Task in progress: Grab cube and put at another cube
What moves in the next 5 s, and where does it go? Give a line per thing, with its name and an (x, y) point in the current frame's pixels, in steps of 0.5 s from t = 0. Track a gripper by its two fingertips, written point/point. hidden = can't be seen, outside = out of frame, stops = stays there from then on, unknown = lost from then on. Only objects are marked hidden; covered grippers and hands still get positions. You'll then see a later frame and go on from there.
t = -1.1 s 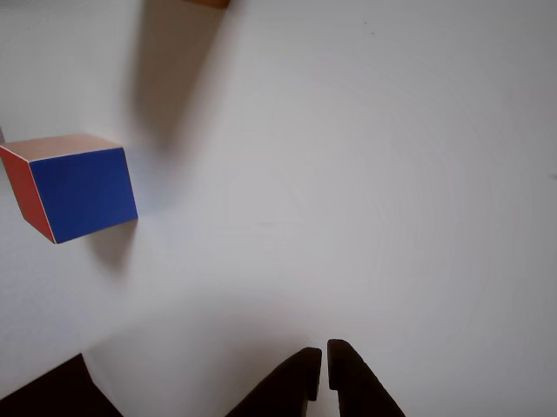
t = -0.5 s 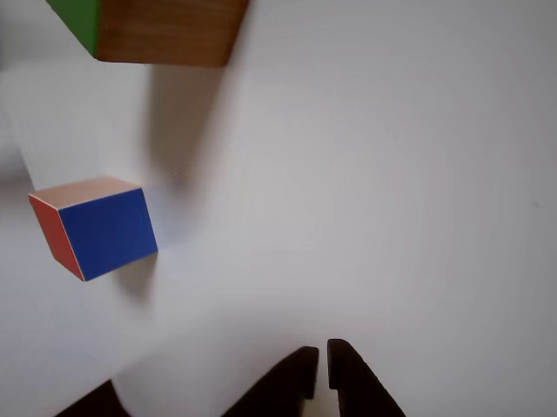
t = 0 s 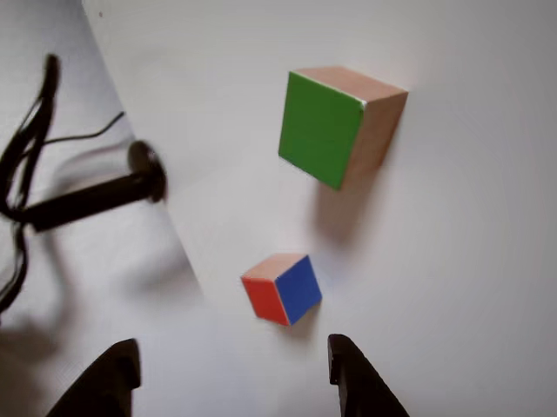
wooden cube with green top: (341, 124) (247, 187) (232, 248) (221, 302) (230, 324) (238, 347) stops
black robot gripper: (131, 341)/(335, 335) (59, 356)/(335, 334) (45, 361)/(335, 335) (44, 363)/(335, 335) (94, 351)/(336, 335) (144, 340)/(336, 335) (154, 338)/(336, 335) stops

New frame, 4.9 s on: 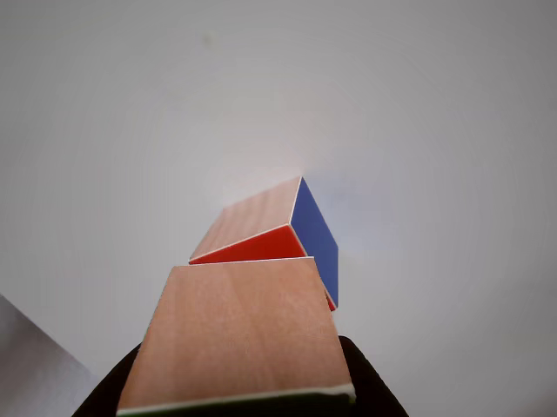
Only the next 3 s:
wooden cube with green top: (240, 350) (240, 350) (207, 341) (318, 186) (222, 180) (41, 205) (8, 209)
black robot gripper: (154, 338)/(336, 335) (153, 339)/(336, 335) (92, 348)/(335, 335) (100, 352)/(335, 338) (240, 344)/(334, 339) (308, 347)/(334, 340) (311, 348)/(334, 341)

